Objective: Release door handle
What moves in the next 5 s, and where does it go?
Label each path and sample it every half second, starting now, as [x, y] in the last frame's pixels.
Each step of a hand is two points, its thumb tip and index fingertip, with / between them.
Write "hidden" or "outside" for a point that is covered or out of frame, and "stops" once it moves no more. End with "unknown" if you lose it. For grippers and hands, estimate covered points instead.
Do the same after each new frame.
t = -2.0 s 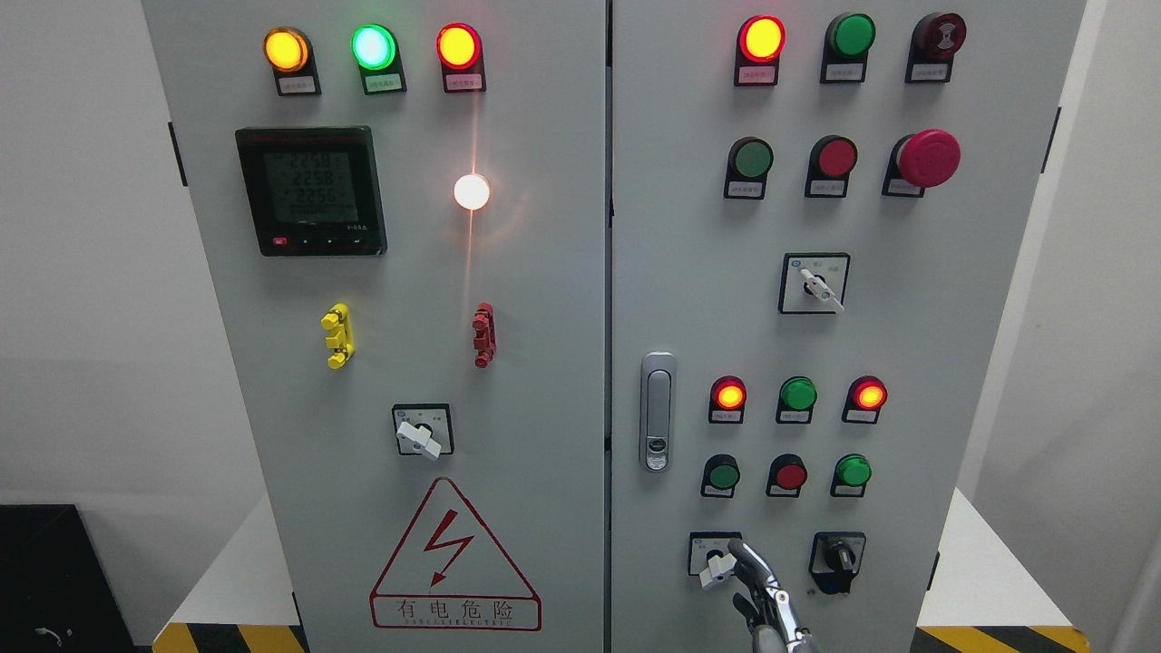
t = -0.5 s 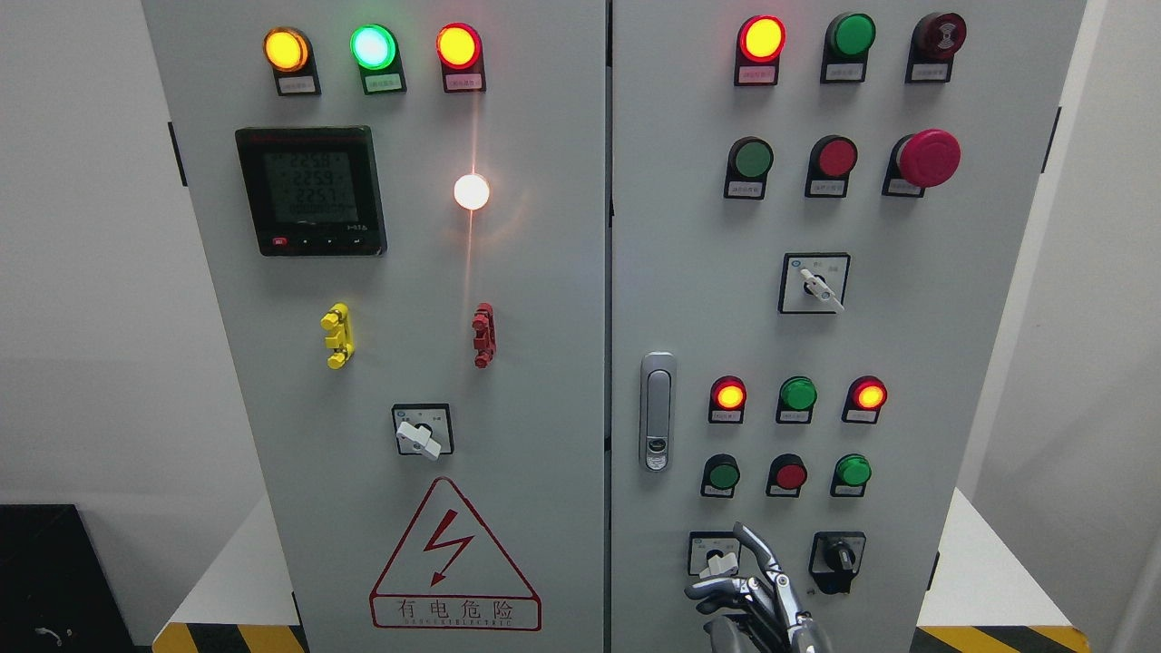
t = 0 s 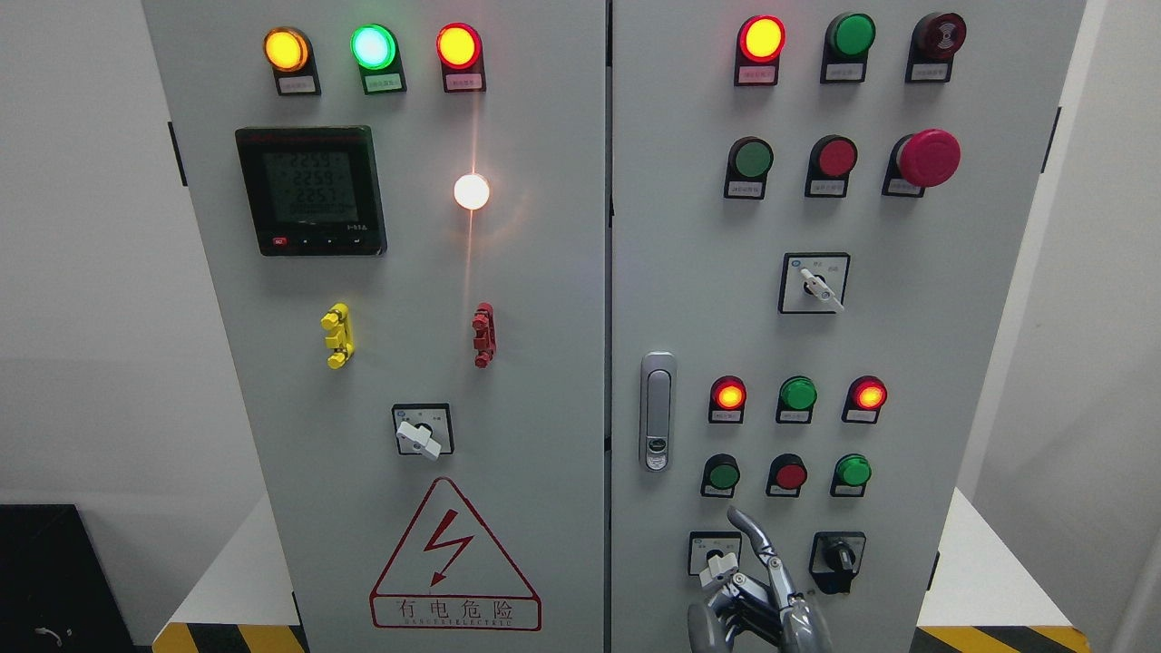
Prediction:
grey five-fingered robot hand: [695, 608]/[731, 510] [680, 581]/[722, 483] [662, 571]/[718, 464] [646, 568]/[700, 453] [637, 559]/[683, 447] [636, 545]/[678, 438] [635, 537]/[670, 437] [628, 537]/[659, 441] [621, 542]/[655, 443] stops

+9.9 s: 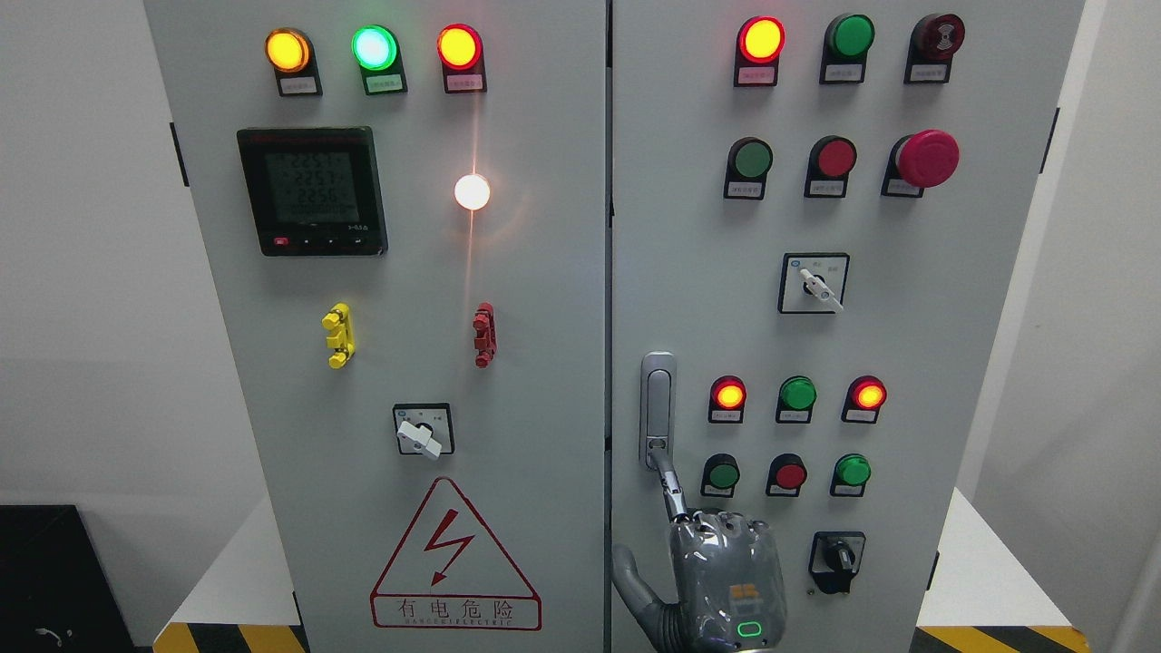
grey five-fingered robot hand: [619, 548]/[655, 448] [619, 551]/[655, 450] [620, 553]/[656, 451] [620, 554]/[656, 453] [620, 556]/[655, 458] [620, 555]/[654, 458] [619, 553]/[654, 458] [619, 551]/[653, 457] [620, 548]/[654, 458] [623, 547]/[655, 462] [627, 548]/[658, 487]

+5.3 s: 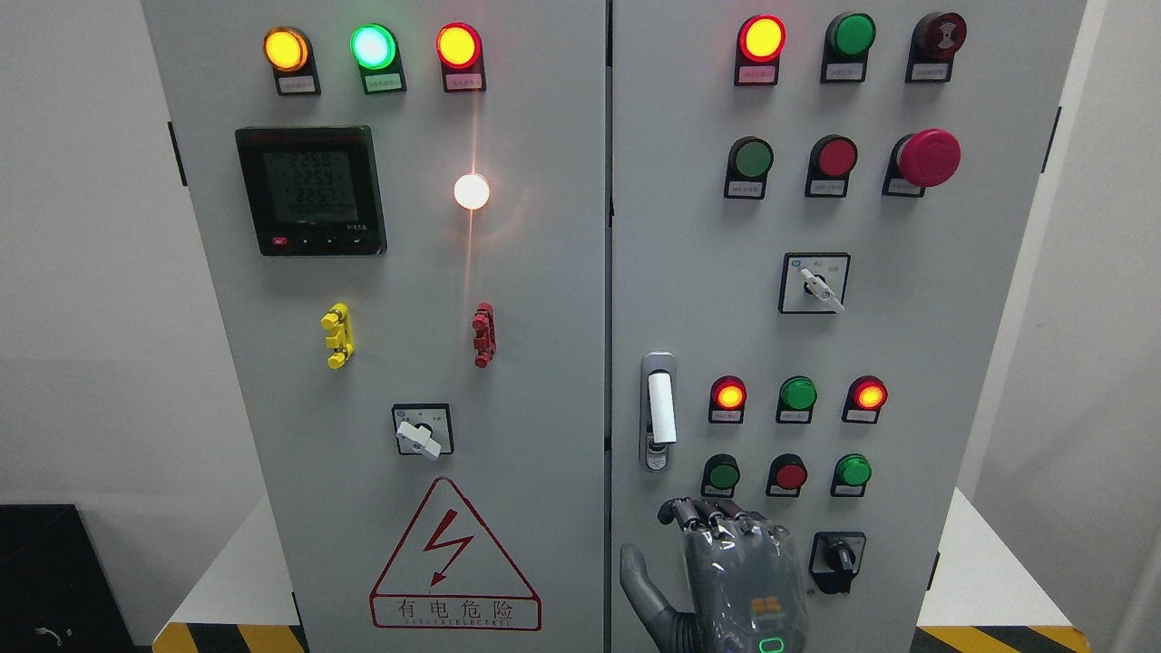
grey five-fingered robot hand: [628, 546]/[664, 517] [621, 538]/[669, 522] [615, 531]/[674, 527] [617, 514]/[683, 525] [629, 485]/[698, 513] [637, 466]/[703, 499] [641, 451]/[707, 491] [639, 444]/[703, 484] [637, 440]/[698, 479] stops

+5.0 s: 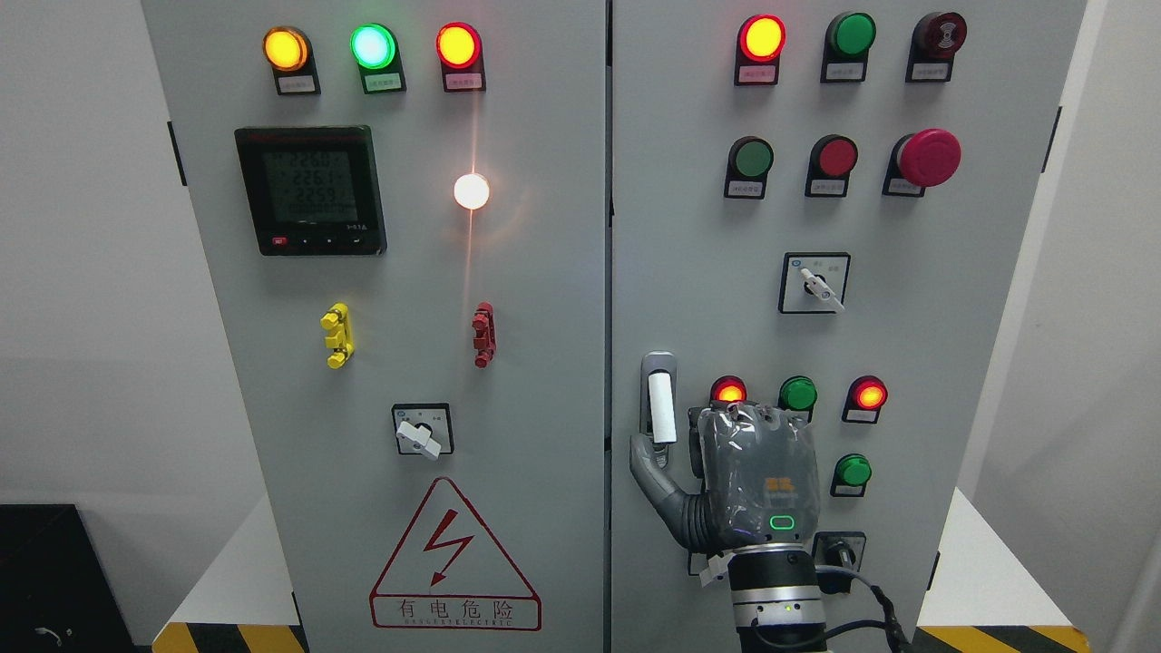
grey five-fingered robot hand: [639, 435]/[697, 475] [642, 434]/[700, 475] [643, 434]/[702, 477] [644, 434]/[705, 478] [646, 432]/[707, 479] [649, 431]/[710, 479] [652, 430]/[712, 479] [654, 430]/[714, 479] [657, 429]/[717, 478] [663, 427]/[720, 476] [668, 426]/[723, 475]

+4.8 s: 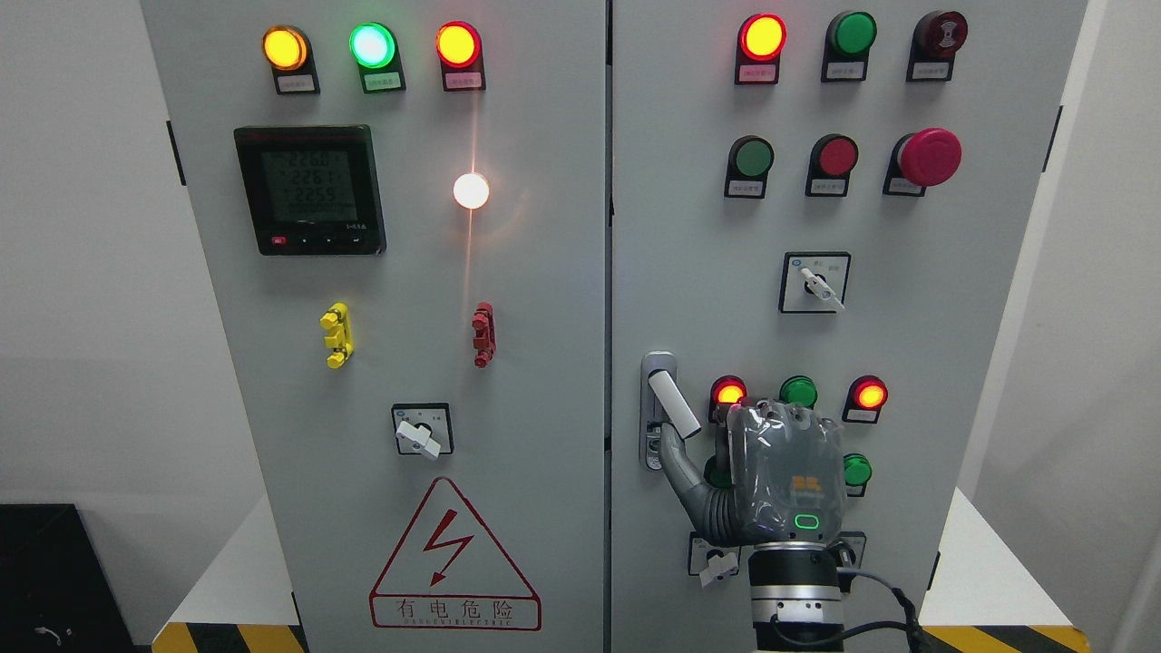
grey five-fingered robot hand: [668, 426]/[722, 475] [669, 424]/[724, 473] [677, 423]/[729, 470] [680, 420]/[734, 468] [684, 418]/[738, 465] [688, 417]/[742, 464] [691, 417]/[746, 463] [693, 416]/[747, 461] stops

